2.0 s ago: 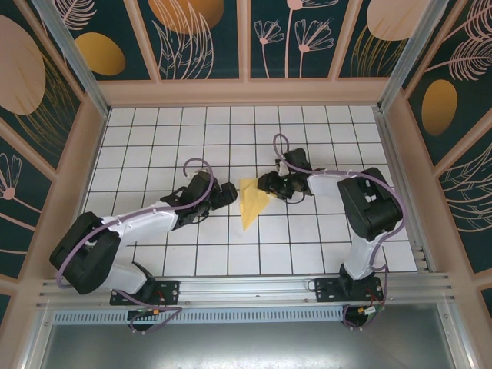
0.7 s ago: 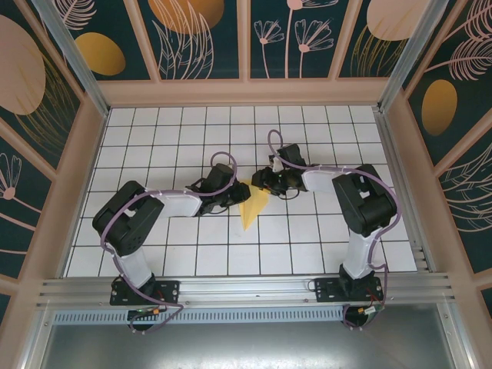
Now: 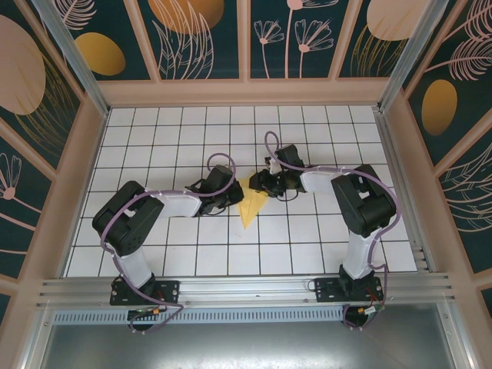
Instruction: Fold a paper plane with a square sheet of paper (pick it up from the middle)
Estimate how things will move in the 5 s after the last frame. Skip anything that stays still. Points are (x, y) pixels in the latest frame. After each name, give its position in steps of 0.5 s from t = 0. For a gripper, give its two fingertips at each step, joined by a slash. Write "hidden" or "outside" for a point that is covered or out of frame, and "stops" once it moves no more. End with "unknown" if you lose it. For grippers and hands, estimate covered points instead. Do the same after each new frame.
yellow folded paper: (252, 198) (251, 197) (251, 186) (246, 170) (239, 171) (214, 166) (186, 166) (197, 181) (197, 181) (201, 182) (212, 187)
robot's left gripper: (240, 194)/(240, 193) (238, 194)/(241, 193) (217, 191)/(234, 182) (232, 191)/(244, 180) (238, 180)/(240, 179) (213, 175)/(214, 175) (180, 179)/(183, 179) (200, 186)/(220, 185) (165, 187)/(187, 174) (159, 197)/(179, 181) (176, 199)/(193, 184)
robot's right gripper: (249, 187)/(256, 190) (246, 191)/(251, 193) (251, 178)/(251, 178) (246, 164)/(246, 164) (244, 166)/(245, 167) (257, 164)/(268, 169) (269, 170)/(282, 176) (269, 176)/(281, 180) (211, 190)/(218, 191) (203, 190)/(209, 190) (225, 199)/(231, 197)

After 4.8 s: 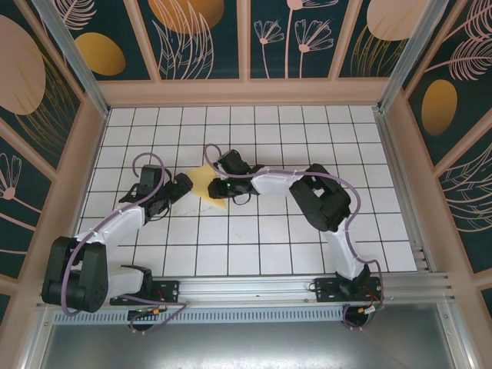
yellow folded paper: (207, 184) (220, 191) (221, 191) (222, 190) (223, 189) (224, 188) (224, 185) (224, 184) (219, 188) (214, 193) (210, 198)
robot's left gripper: (167, 199)/(187, 183) (187, 202)/(201, 188) (203, 205)/(212, 194) (211, 206)/(217, 197) (217, 200)/(221, 195) (221, 194)/(221, 193) (222, 189)/(222, 188) (222, 190)/(222, 189) (205, 187)/(211, 178) (204, 196)/(209, 189) (206, 201)/(210, 196)
robot's right gripper: (212, 193)/(218, 192) (227, 192)/(234, 191) (230, 196)/(236, 197) (233, 192)/(239, 194) (234, 192)/(239, 194) (235, 186)/(245, 186) (231, 198)/(241, 190) (233, 199)/(238, 193) (234, 198)/(235, 197) (224, 196)/(225, 196) (220, 203)/(220, 203)

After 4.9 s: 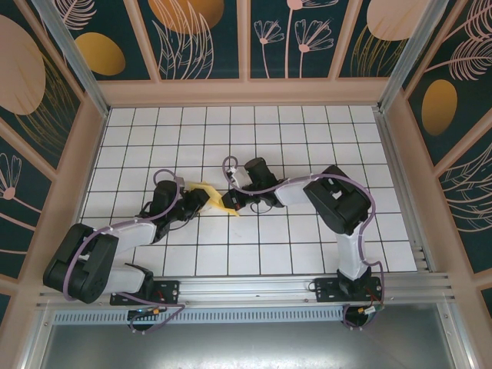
robot's right gripper: (221, 202)/(221, 202) (219, 205)/(219, 205) (219, 206)/(219, 206) (219, 207)/(219, 207) (219, 207)/(219, 207) (221, 207)/(223, 206) (224, 209)/(225, 208) (226, 209)/(226, 209) (226, 209)/(226, 209) (227, 211)/(229, 210) (230, 210)/(233, 210)

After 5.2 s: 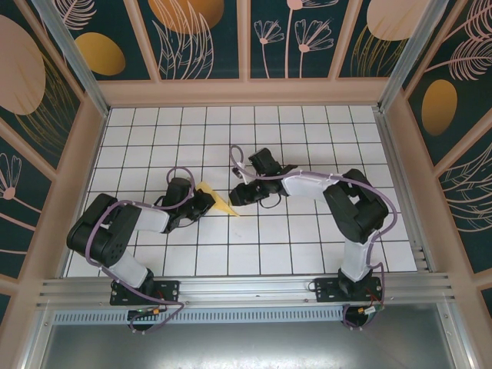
robot's right gripper: (230, 203)/(233, 202) (219, 209)/(220, 209) (223, 210)/(224, 210) (229, 213)/(229, 213) (239, 218)/(239, 218) (231, 207)/(232, 207) (225, 208)/(226, 208) (224, 209)/(224, 209) stops

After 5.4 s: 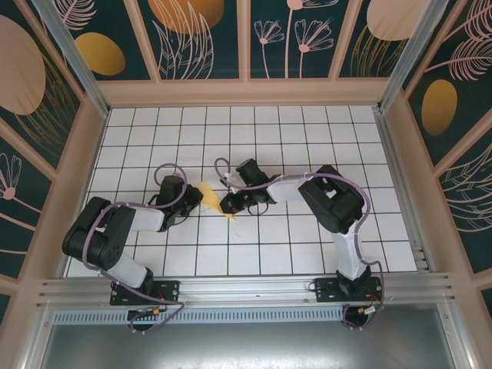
yellow folded paper: (211, 199) (210, 198) (209, 198) (209, 198) (209, 198) (209, 198) (209, 198) (209, 198) (209, 198) (210, 198) (232, 184)
robot's left gripper: (199, 195)/(200, 194) (185, 192)/(186, 191) (178, 183)/(179, 182) (208, 191)/(208, 191) (199, 191)/(200, 190) (182, 187)/(182, 186) (171, 187)/(177, 181) (187, 196)/(200, 185) (203, 200)/(213, 191) (199, 206)/(202, 202) (221, 180)/(221, 179)
robot's right gripper: (222, 211)/(222, 211) (222, 211)/(222, 211) (222, 211)/(222, 211) (222, 211)/(222, 211) (222, 211)/(222, 211) (222, 211)/(222, 211) (220, 205)/(227, 204) (244, 188)/(259, 188) (248, 187)/(263, 188) (248, 188)/(263, 190) (263, 177)/(277, 181)

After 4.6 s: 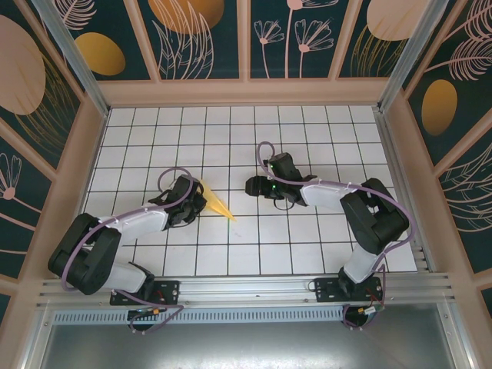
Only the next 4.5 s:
yellow folded paper: (210, 198) (238, 180) (239, 190) (234, 194) (234, 194) (234, 194) (240, 182) (245, 169) (249, 154) (248, 154)
robot's left gripper: (200, 204)/(201, 203) (227, 176)/(227, 176) (228, 191)/(228, 191) (223, 196)/(223, 196) (223, 196)/(223, 196) (223, 196)/(224, 196) (214, 201)/(224, 195) (201, 202)/(220, 190) (198, 203)/(219, 190) (195, 203)/(216, 191)
robot's right gripper: (248, 188)/(263, 190) (269, 172)/(282, 177) (260, 178)/(272, 182) (241, 199)/(250, 199) (237, 203)/(245, 203) (233, 206)/(242, 204) (240, 203)/(242, 203) (254, 173)/(255, 173) (252, 161)/(256, 162) (250, 160)/(255, 160)

